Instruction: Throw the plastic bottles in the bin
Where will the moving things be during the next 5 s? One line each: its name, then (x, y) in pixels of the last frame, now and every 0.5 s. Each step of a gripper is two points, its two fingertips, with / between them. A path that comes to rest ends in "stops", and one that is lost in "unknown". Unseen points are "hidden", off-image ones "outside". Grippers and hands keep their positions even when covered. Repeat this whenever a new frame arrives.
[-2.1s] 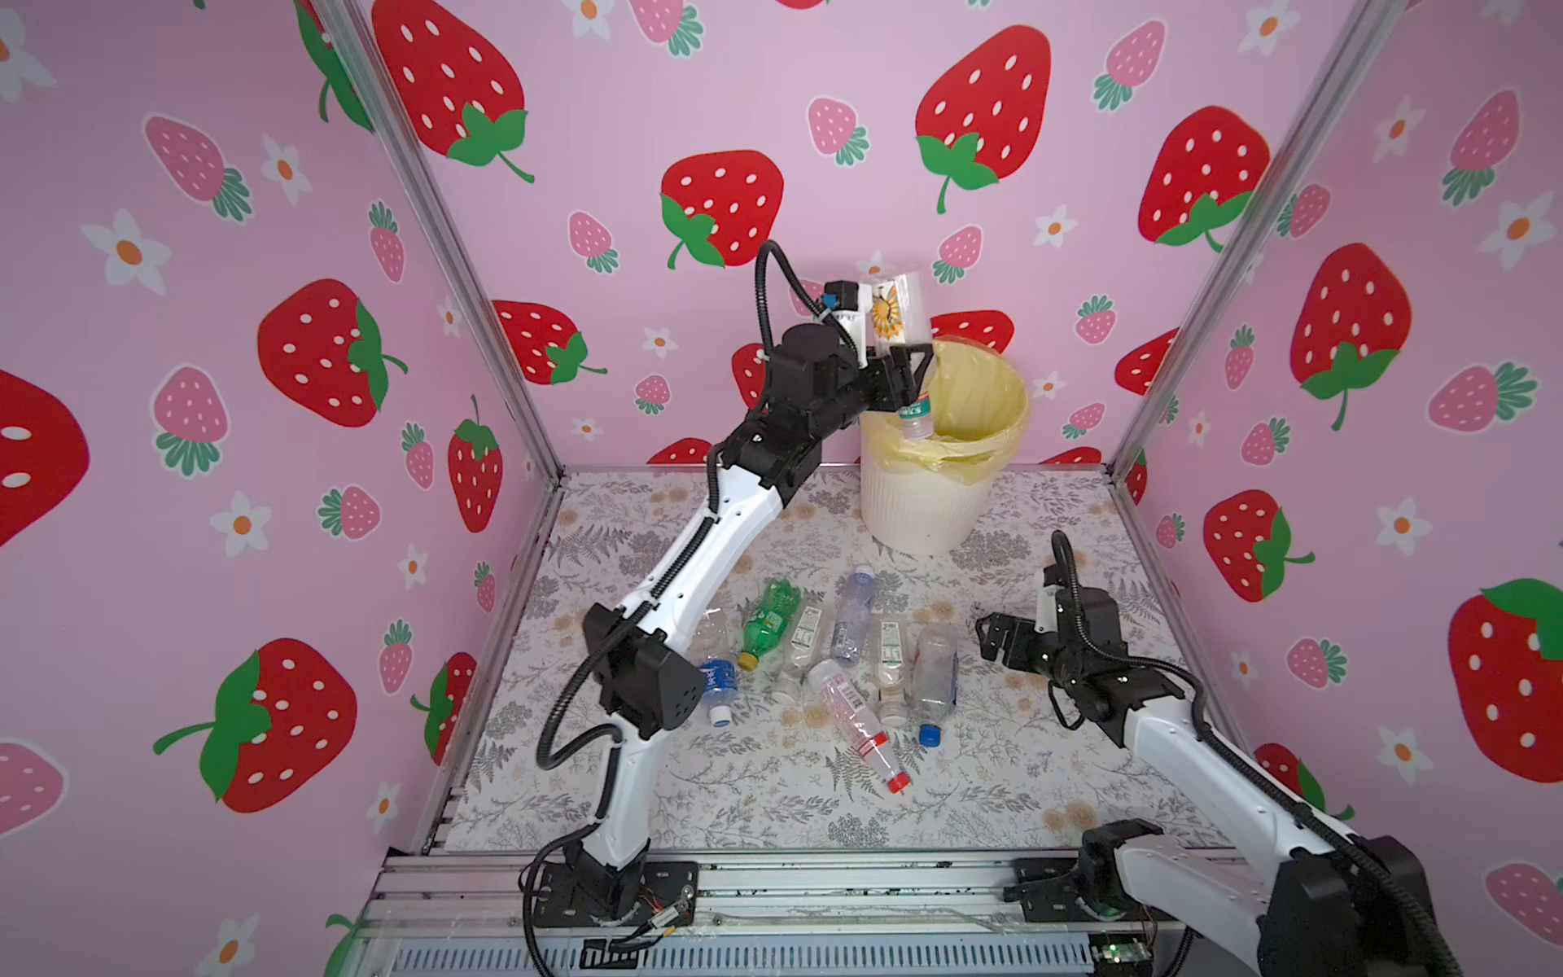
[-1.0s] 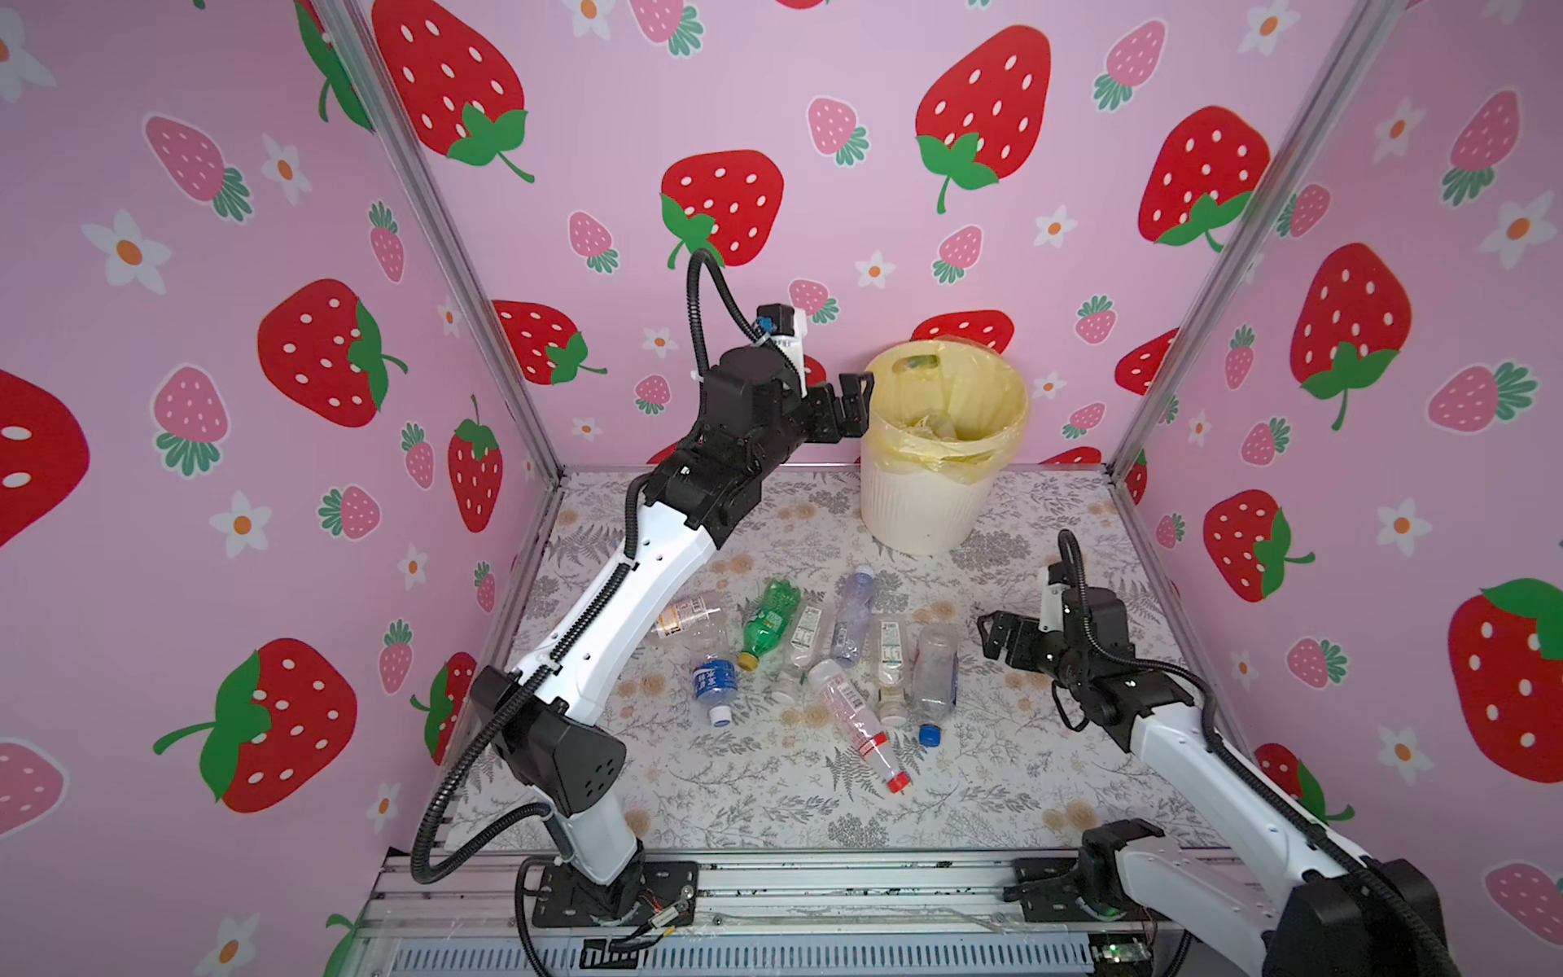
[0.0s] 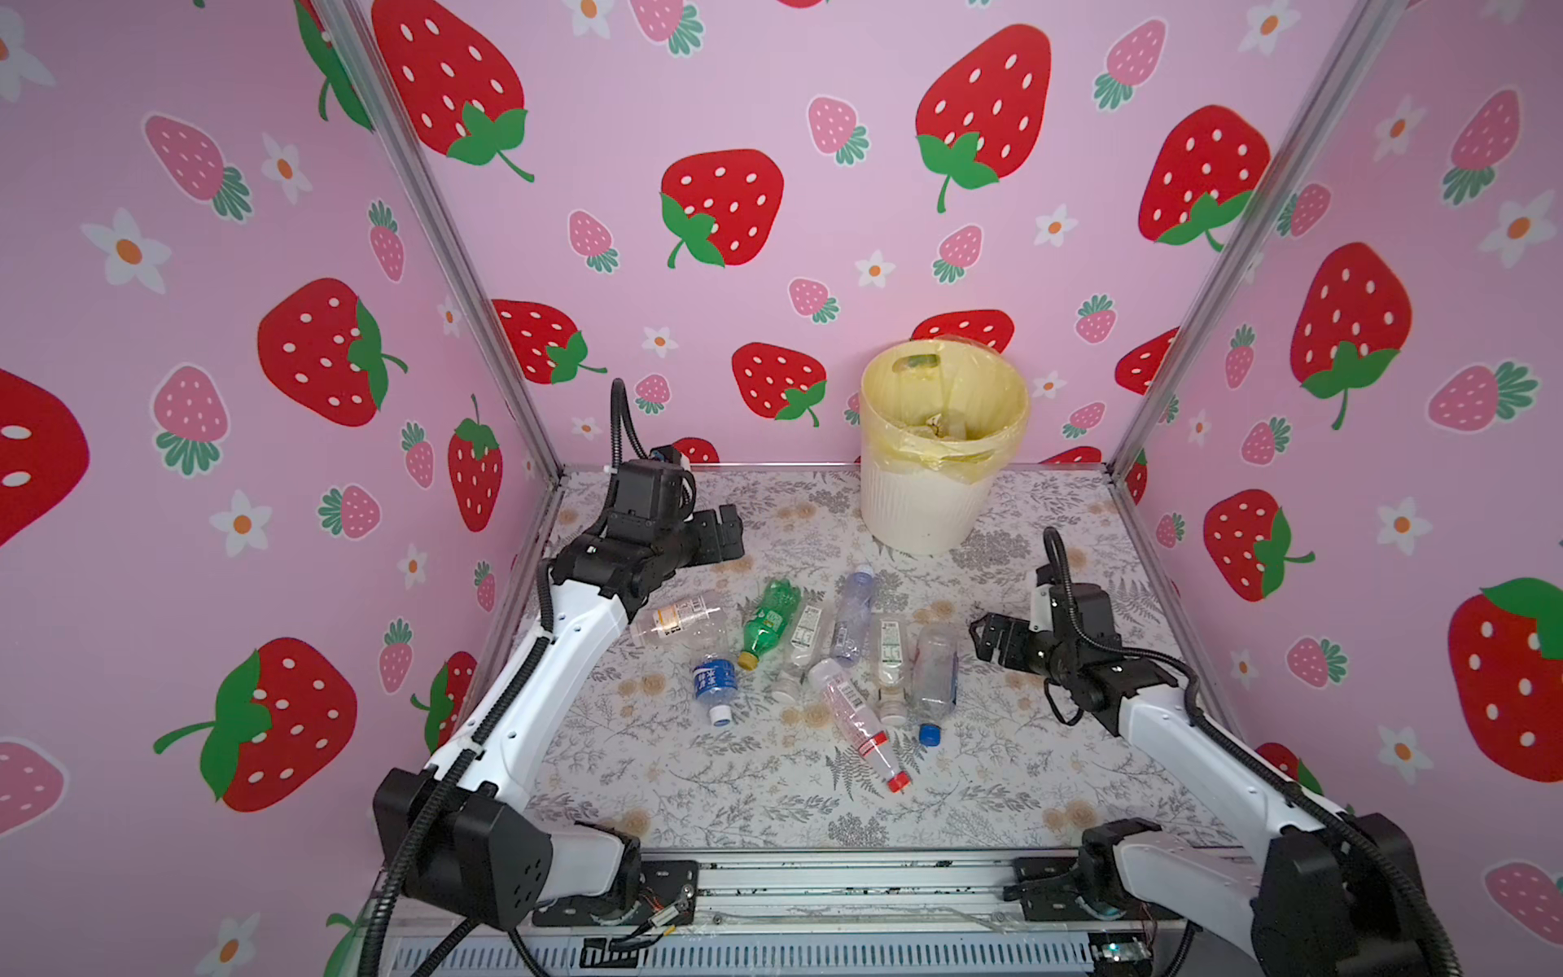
clear bottle with blue cap: (933, 681) (933, 681) (933, 681) (938, 681) (935, 681) (941, 680) (944, 677) (941, 676) (946, 669) (964, 631) (985, 552)
robot's left gripper: (679, 530)/(740, 522) (668, 564)/(728, 554) stops
robot's right gripper: (971, 623)/(1021, 638) (957, 636)/(1005, 654) (933, 657)/(984, 672) (920, 658)/(970, 671) (917, 659)/(963, 671) (921, 658)/(959, 670) (925, 649)/(961, 659) (918, 658)/(962, 671) (922, 660)/(952, 669) (945, 619)/(975, 626) (976, 545)/(1011, 550)

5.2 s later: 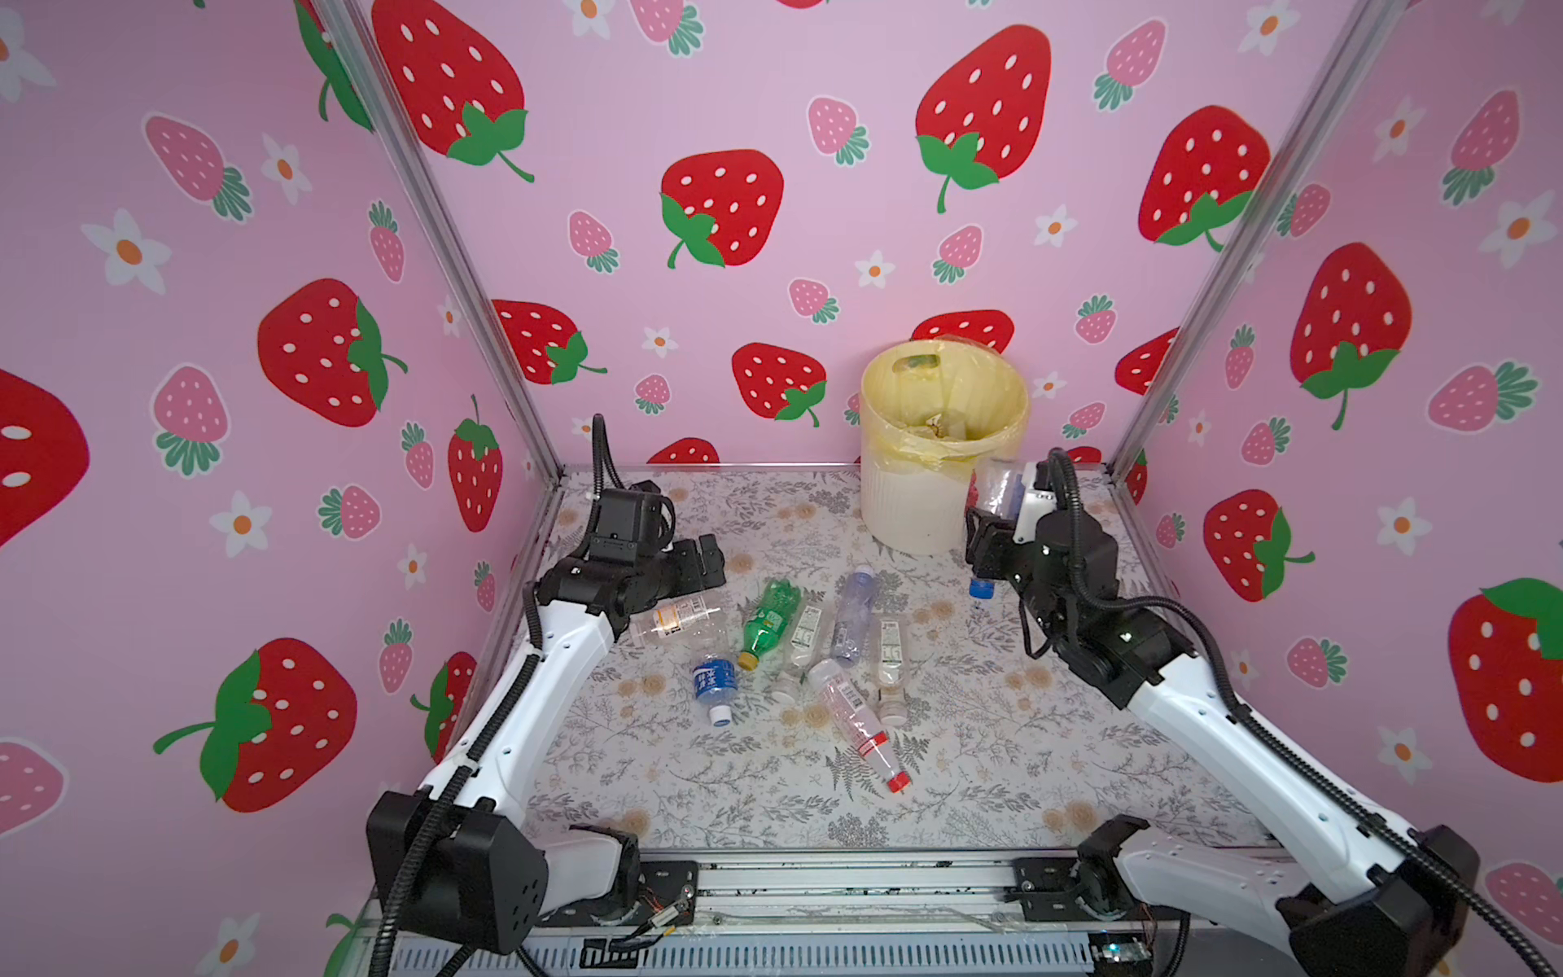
clear bottle with blue cap: (994, 520) (993, 477) (996, 497) (987, 413) hidden hidden hidden hidden hidden hidden hidden
robot's left gripper: (661, 568)/(720, 554) (660, 568)/(719, 554) (645, 563)/(704, 546) (648, 565)/(705, 546) (634, 563)/(691, 543) (633, 564)/(688, 541) (635, 566)/(689, 543) (636, 567)/(689, 543) (632, 568)/(686, 542) (646, 580)/(700, 554) (682, 629)/(740, 612)
robot's right gripper: (972, 509)/(1008, 515) (975, 456)/(1012, 463) (977, 498)/(1011, 504) (982, 391)/(1018, 400) (952, 358)/(1007, 374) (986, 394)/(1043, 407) (962, 457)/(1014, 465) (962, 515)/(1013, 522) (960, 566)/(1009, 575) (966, 588)/(1016, 596) (966, 602)/(1015, 610)

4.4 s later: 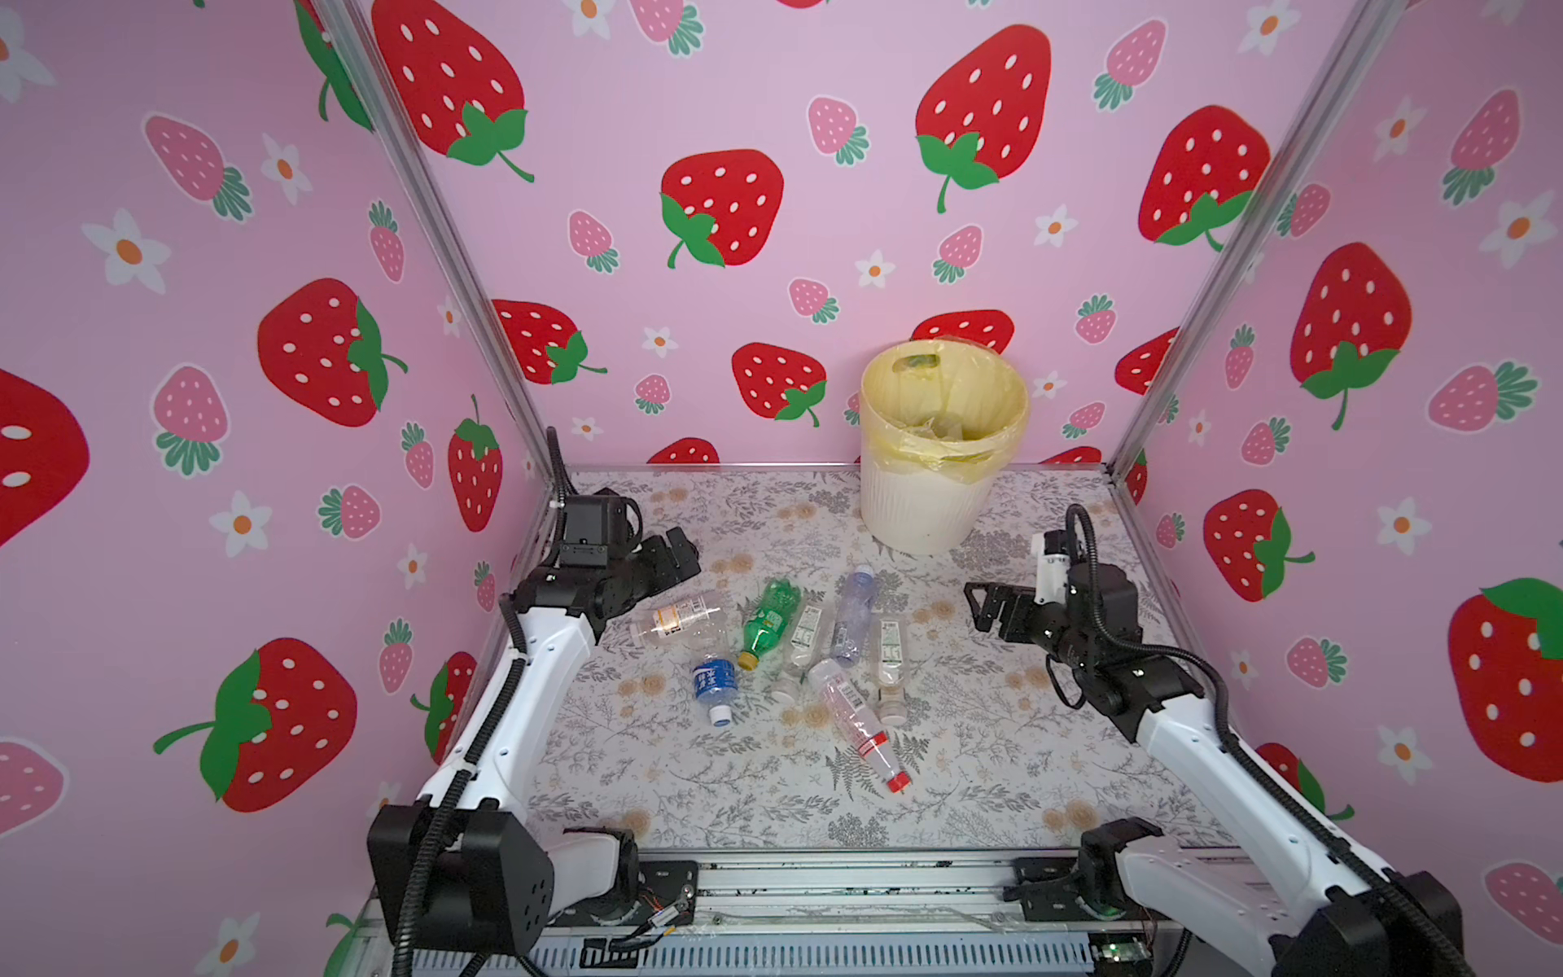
blue-label bottle with white cap: (713, 669) (713, 669) (713, 669) (713, 669) (712, 669) (711, 669) (709, 671) (714, 662) (725, 626) (755, 561) (799, 486)
robot's left gripper: (640, 574)/(693, 548) (681, 622)/(739, 604) (676, 655)/(734, 639) (679, 673)/(734, 655) (683, 681)/(733, 665) (692, 680)/(728, 667) (694, 678)/(728, 667) (702, 668)/(735, 658) (713, 630)/(746, 622) (746, 569)/(778, 561) (797, 494)/(826, 488)
robot's right gripper: (967, 585)/(1016, 592) (965, 602)/(1014, 609) (969, 605)/(1019, 615) (970, 607)/(1019, 617) (969, 609)/(1018, 620) stops

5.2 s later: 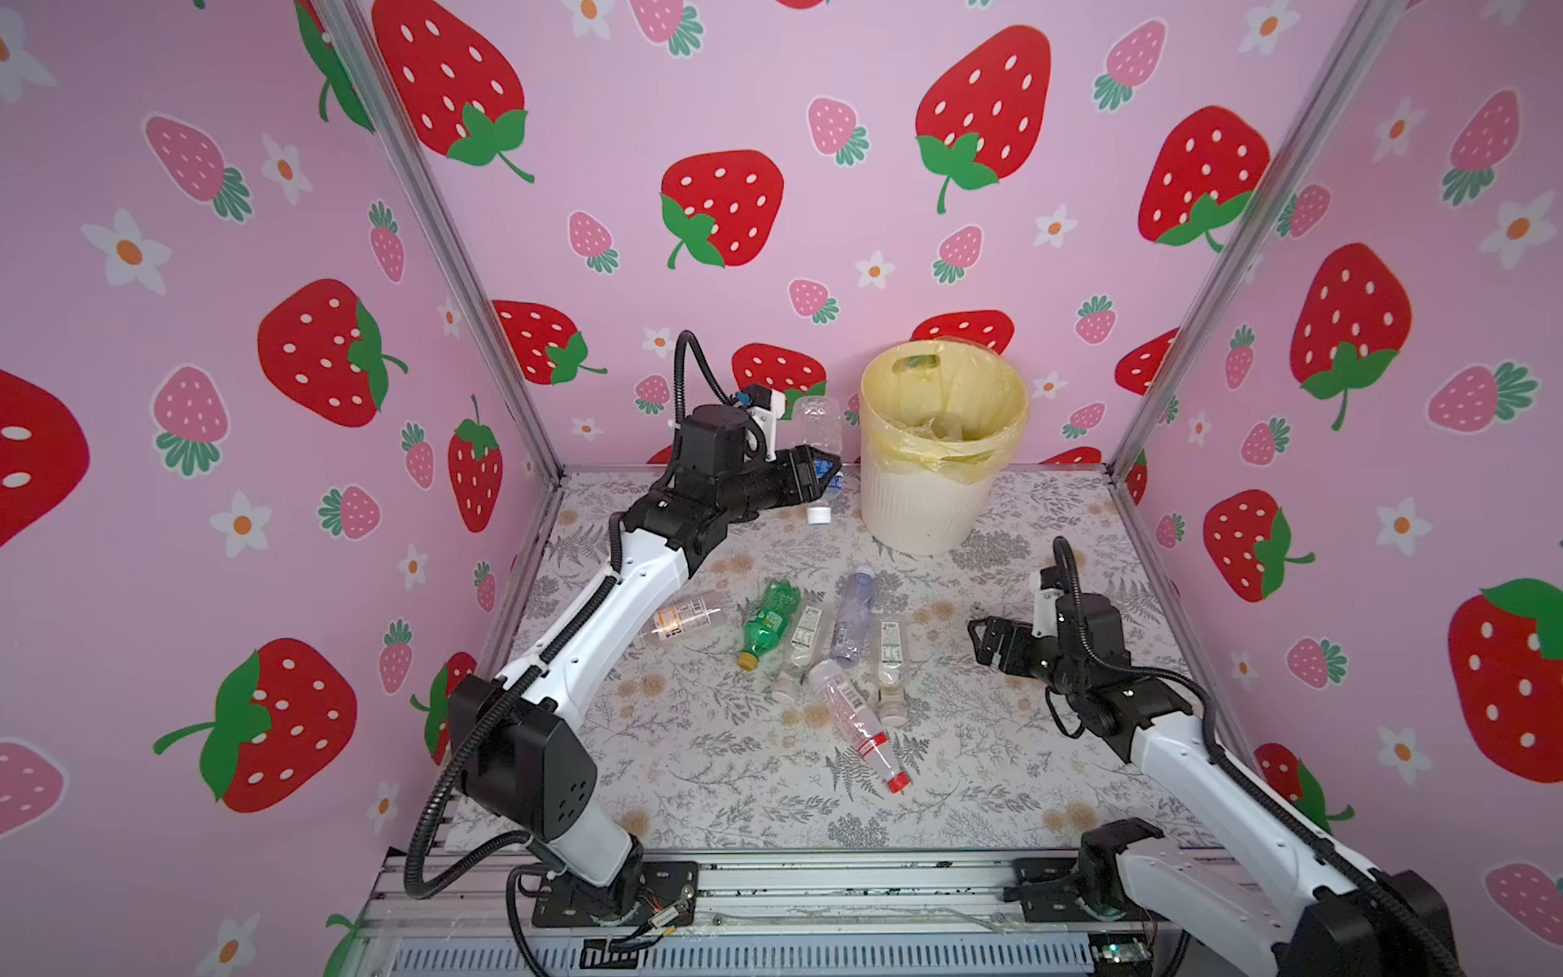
blue-label bottle with white cap: (816, 459) (848, 425) (891, 405) hidden hidden hidden hidden hidden hidden hidden hidden
robot's left gripper: (811, 465)/(839, 462) (824, 459)/(853, 460) (886, 375)/(918, 377) (878, 384)/(934, 382) (815, 369)/(883, 368) (757, 470)/(821, 465) (695, 541)/(749, 520) (655, 573)/(712, 554) (637, 582)/(693, 561) stops
robot's right gripper: (969, 621)/(1019, 633) (970, 625)/(1021, 637) (967, 627)/(1018, 639) (969, 623)/(1020, 635) (965, 622)/(1015, 636) (955, 629)/(1001, 644) (926, 641)/(973, 654) (898, 648)/(947, 656) (879, 658)/(928, 662) (866, 654)/(912, 656) (863, 657)/(907, 658)

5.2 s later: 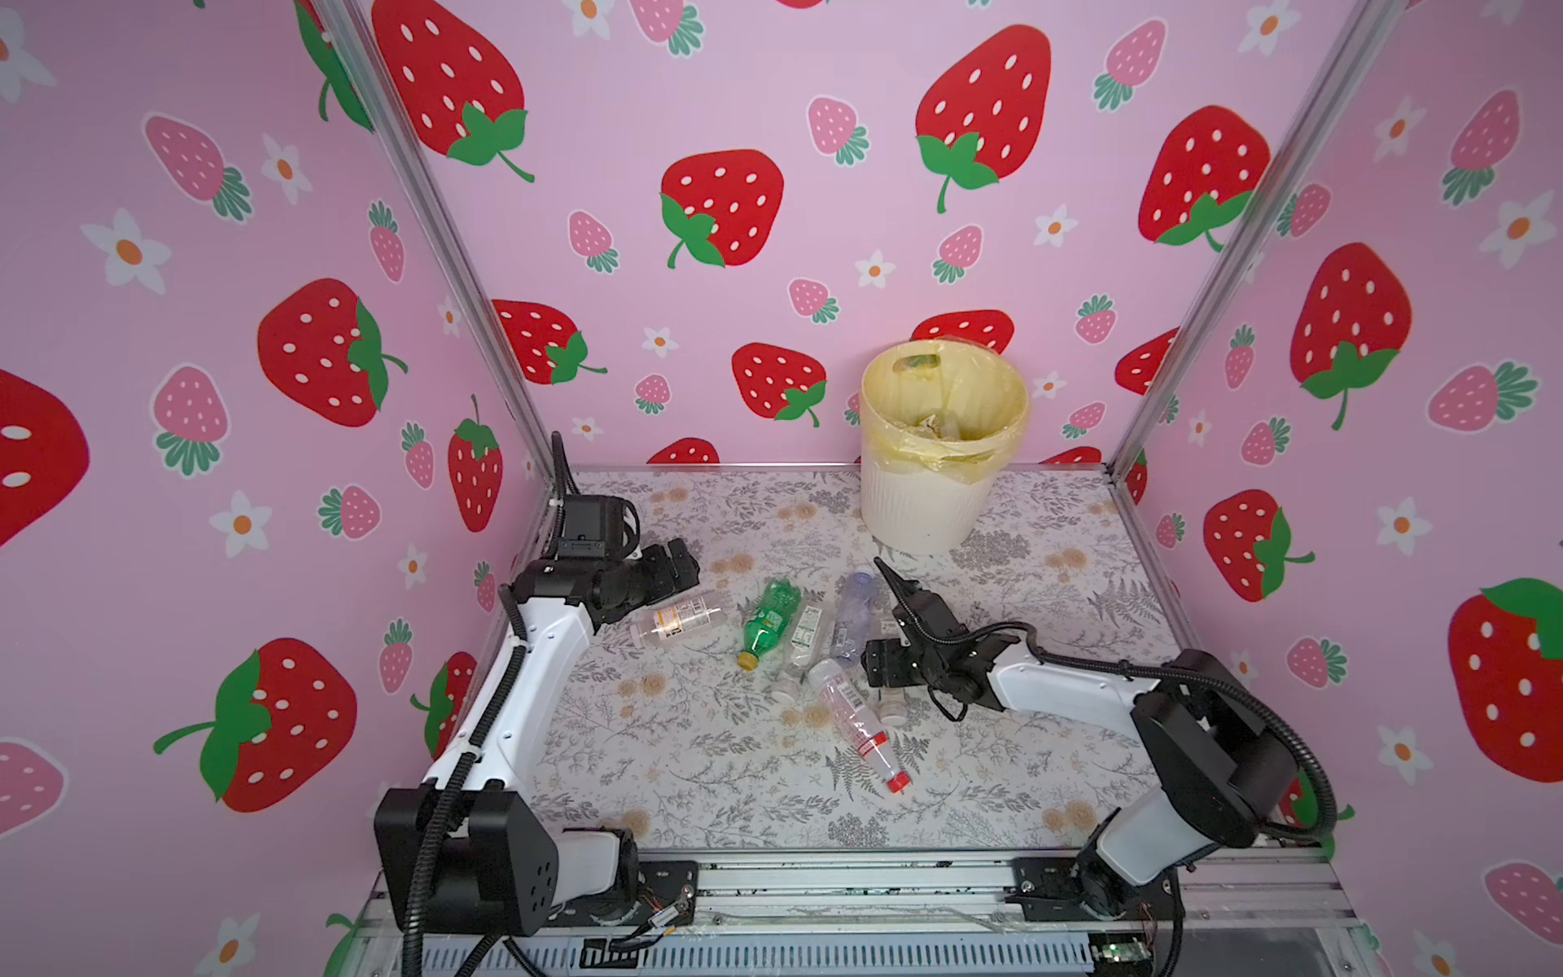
clear bottle with white label: (891, 664) (895, 664) (899, 664) (911, 652) (922, 640) (939, 605) (957, 559) (984, 518) (984, 510) (978, 428) (920, 413)
robot's right gripper: (859, 655)/(903, 655) (864, 656)/(899, 655) (870, 653)/(904, 653) (881, 636)/(915, 637) (892, 627)/(927, 628) (911, 592)/(949, 594) (936, 545)/(977, 548) (960, 496)/(1002, 500) (960, 491)/(1001, 494) (976, 360)/(1021, 369) (944, 382)/(1003, 390)

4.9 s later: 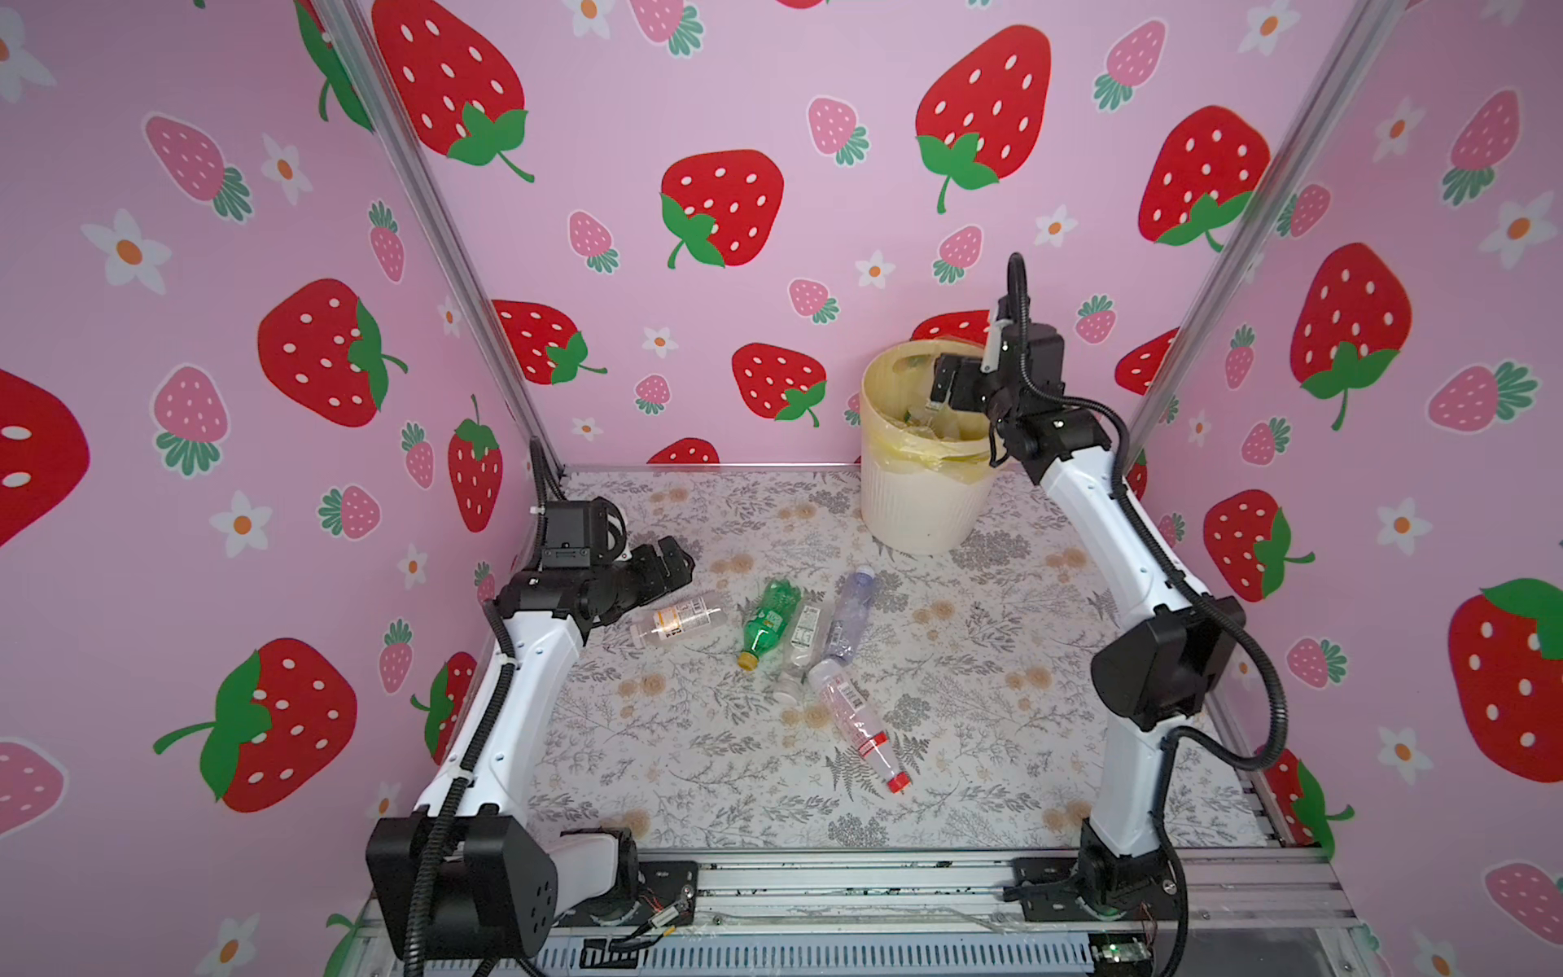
robot's left gripper: (636, 585)/(688, 559) (632, 586)/(682, 557) (630, 587)/(680, 558) (620, 593)/(669, 559) (606, 614)/(642, 562) (624, 623)/(651, 566) (653, 630)/(678, 578) (665, 635)/(685, 588) (663, 641)/(683, 595) (657, 652)/(675, 612) (658, 616)/(675, 588)
robot's right gripper: (941, 351)/(1000, 361) (983, 410)/(1045, 418) (975, 499)/(1031, 507) (979, 548)/(1032, 557) (984, 569)/(1035, 578) (986, 579)/(1036, 589) stops

